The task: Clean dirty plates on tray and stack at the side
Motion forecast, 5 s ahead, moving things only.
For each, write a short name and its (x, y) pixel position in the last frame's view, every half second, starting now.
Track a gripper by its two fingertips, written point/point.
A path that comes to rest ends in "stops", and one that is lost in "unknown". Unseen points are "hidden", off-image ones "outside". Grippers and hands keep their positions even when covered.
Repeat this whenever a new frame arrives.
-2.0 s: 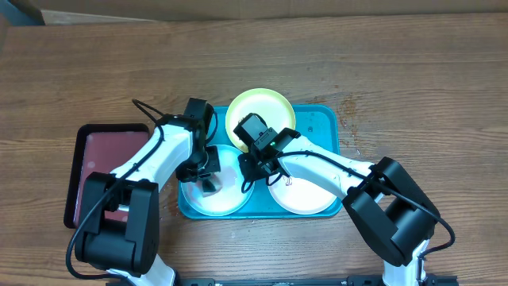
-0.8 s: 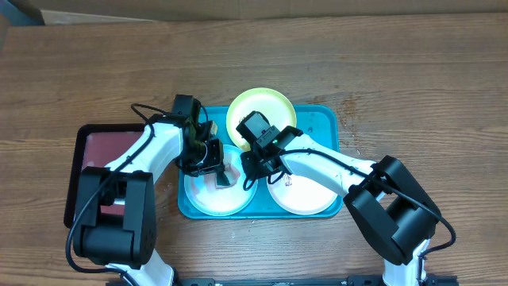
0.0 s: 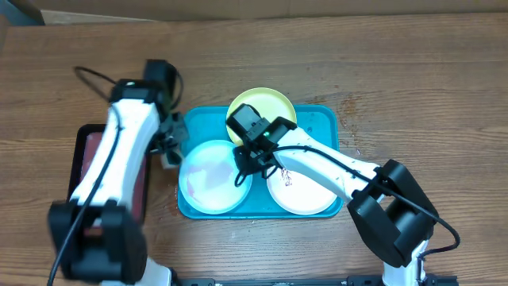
light blue plate: (215, 177) (225, 149) (216, 127) (218, 122) (227, 118) (237, 115) (275, 98) (385, 101) (379, 108) (375, 113) (375, 113)
green and white sponge: (171, 158) (105, 160) (104, 161) (98, 164) (99, 164) (99, 164) (102, 164) (102, 163) stops
robot's left gripper: (166, 147)/(166, 147) (93, 152)/(93, 151) (93, 153)/(93, 153) (87, 156)/(87, 156) (87, 157)/(87, 156) (88, 157)/(88, 157) (90, 157)/(90, 157) stops
robot's right gripper: (250, 164)/(250, 164) (261, 128)/(261, 128) (244, 111)/(244, 111) (241, 108)/(241, 108) (267, 101)/(267, 101) (268, 109)/(268, 109) (319, 96)/(319, 96) (421, 119)/(421, 119) (411, 124)/(421, 131) (341, 106)/(359, 112) (285, 110)/(310, 108)

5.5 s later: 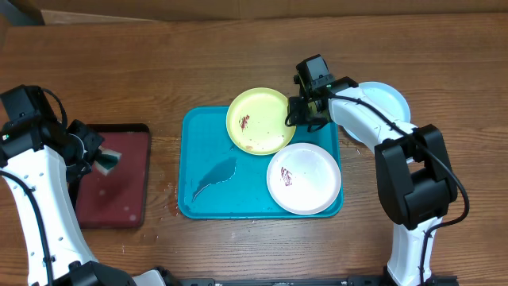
yellow plate: (261, 122) (254, 127) (225, 146) (228, 158) (219, 166) (218, 167) (219, 165) (220, 164) (218, 167) (219, 161) (224, 125)
green and white sponge: (106, 160) (106, 160) (142, 132) (198, 143) (217, 152) (204, 165) (205, 159) (220, 153) (213, 163) (158, 151) (106, 143)
robot's left gripper: (95, 154)/(96, 154) (96, 154)/(96, 153) (136, 129)/(136, 129) (194, 138)/(195, 138) (214, 146)/(214, 146) (210, 161)/(210, 161) (183, 157)/(183, 157) (221, 147)/(221, 147) (209, 165)/(209, 165) (161, 136)/(161, 136) (84, 140)/(84, 140)
robot's right gripper: (292, 118)/(301, 117) (287, 125)/(287, 125) (261, 141)/(261, 141) (263, 157)/(263, 157) (256, 163)/(256, 163) (256, 162)/(256, 162) (254, 162)/(254, 162) (256, 161)/(256, 161) (254, 163)/(254, 163) (255, 162)/(255, 162) (263, 105)/(263, 105)

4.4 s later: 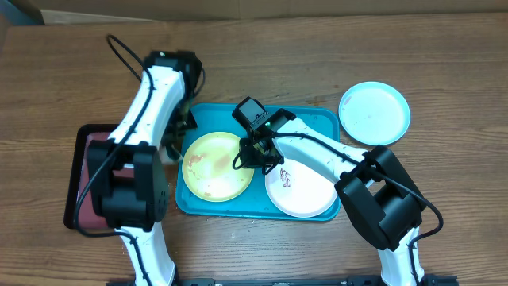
yellow plate: (218, 167) (223, 136) (228, 83) (230, 79) (303, 80) (375, 82) (379, 107) (375, 114) stops
white plate: (302, 181) (302, 181) (302, 181) (302, 181) (302, 181) (302, 181) (302, 181) (302, 181) (293, 181) (278, 180) (267, 180)
green and white sponge: (171, 153) (107, 140) (99, 155) stops
robot's left gripper: (165, 144)/(165, 144) (96, 134)/(96, 134) (89, 151)/(89, 151) stops
robot's right gripper: (255, 162)/(255, 162) (260, 123)/(260, 123) (258, 78)/(258, 78) (250, 74)/(250, 74) (320, 64)/(320, 64) (416, 95)/(416, 95) (399, 120)/(418, 130) (330, 133)/(350, 135) (315, 168)/(337, 162) (315, 170)/(326, 167) (294, 171)/(313, 171)

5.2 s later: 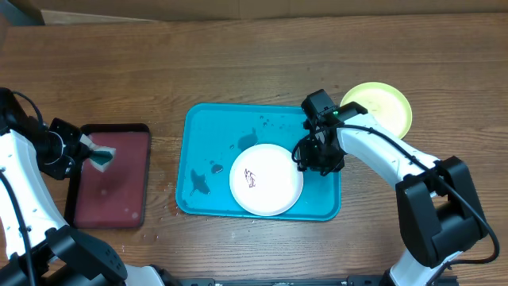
white plate: (266, 180) (265, 175) (250, 171) (245, 164) (245, 163) (242, 165) (244, 164) (244, 164) (244, 165) (246, 163) (243, 141)
green and white sponge: (101, 156) (106, 150) (174, 132) (224, 145) (251, 163) (226, 162) (216, 147) (249, 156) (224, 162) hidden hidden
robot's left gripper: (90, 152)/(90, 152) (93, 150)/(93, 150) (169, 126)/(169, 125) (226, 141)/(226, 141) (255, 157)/(255, 157) (214, 156)/(214, 156) (212, 127)/(212, 127) (249, 150)/(249, 150) (209, 154)/(209, 154) (152, 128)/(152, 128) (106, 143)/(106, 142)
robot's right gripper: (299, 169)/(318, 169) (299, 175)/(302, 175) (283, 171)/(283, 171) (280, 166)/(280, 166) (280, 166)/(280, 166) (279, 167)/(279, 167) (280, 167)/(280, 167) (280, 167)/(280, 167) (280, 167)/(280, 167) (282, 170)/(282, 170) (276, 124)/(276, 124)

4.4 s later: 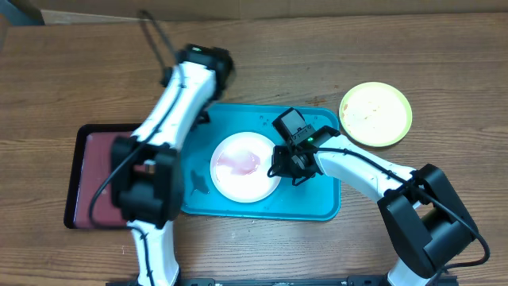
white plate: (246, 167) (243, 145) (241, 124) (238, 102) (308, 71) (366, 65) (387, 92) (377, 110) (375, 114) stops
robot's left gripper: (165, 130)/(165, 130) (106, 139)/(106, 139) (107, 158)/(107, 158) (109, 157)/(109, 157) (109, 157)/(109, 156) (108, 156)/(109, 156) (108, 156)/(108, 156) (107, 154)/(108, 154) (102, 154)/(102, 153) (101, 159)/(102, 157) (99, 172)/(113, 156)
robot's right gripper: (282, 170)/(282, 170) (274, 134)/(274, 134) (275, 100)/(275, 100) (260, 103)/(260, 103) (286, 88)/(286, 88) (431, 86)/(431, 86) (409, 119)/(410, 119) (377, 118)/(402, 137) (341, 121)/(367, 133) (312, 130)/(341, 138) (289, 137)/(317, 141)

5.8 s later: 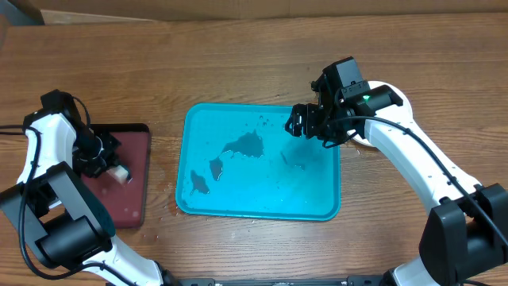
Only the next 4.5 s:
green and white sponge: (118, 172) (103, 184) hidden hidden hidden hidden hidden hidden hidden hidden
robot's left gripper: (117, 164)/(117, 164) (85, 180)/(85, 180) (102, 152)/(103, 150) (88, 140)/(121, 113) (126, 181)/(169, 168) stops
robot's right gripper: (287, 129)/(316, 134) (287, 130)/(316, 135) (288, 128)/(316, 134) (326, 149)/(360, 152) (343, 194)/(387, 188) (344, 193)/(388, 187) (347, 184)/(391, 180) (370, 170)/(409, 169) (367, 162)/(405, 153) (361, 166)/(401, 157)

